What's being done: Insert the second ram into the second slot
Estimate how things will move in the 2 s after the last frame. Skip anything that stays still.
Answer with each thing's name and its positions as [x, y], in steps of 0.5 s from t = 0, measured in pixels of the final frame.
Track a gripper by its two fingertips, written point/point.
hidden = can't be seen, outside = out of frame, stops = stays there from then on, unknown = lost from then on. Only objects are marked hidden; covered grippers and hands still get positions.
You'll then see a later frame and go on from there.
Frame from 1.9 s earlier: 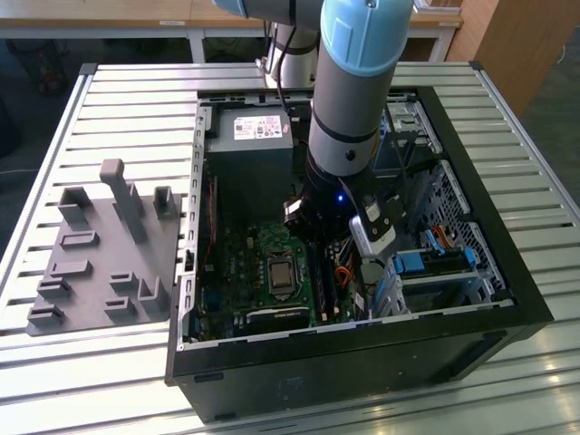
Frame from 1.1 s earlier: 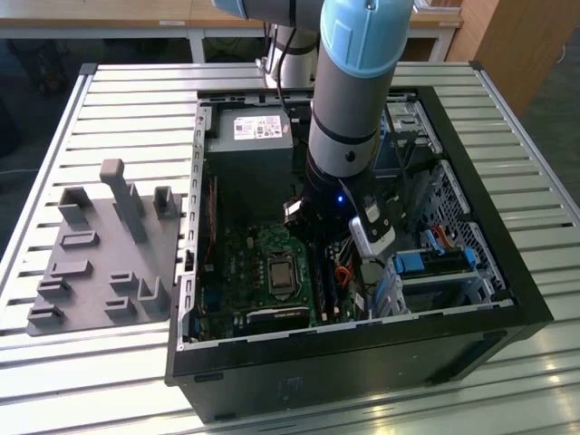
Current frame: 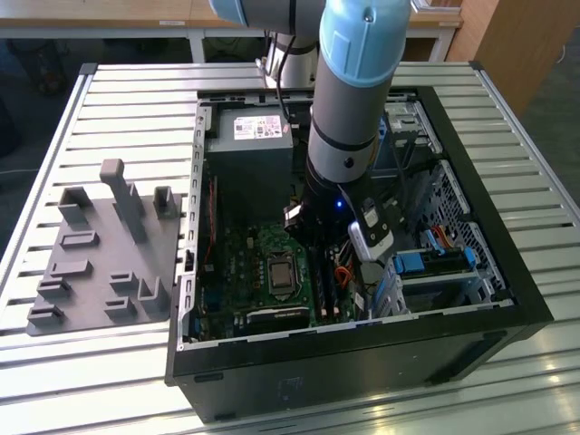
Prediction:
black robot gripper: [317, 269]/[322, 268] [317, 269]/[322, 268] [317, 267]/[322, 266] [318, 262]/[323, 261] [319, 257]/[323, 256]

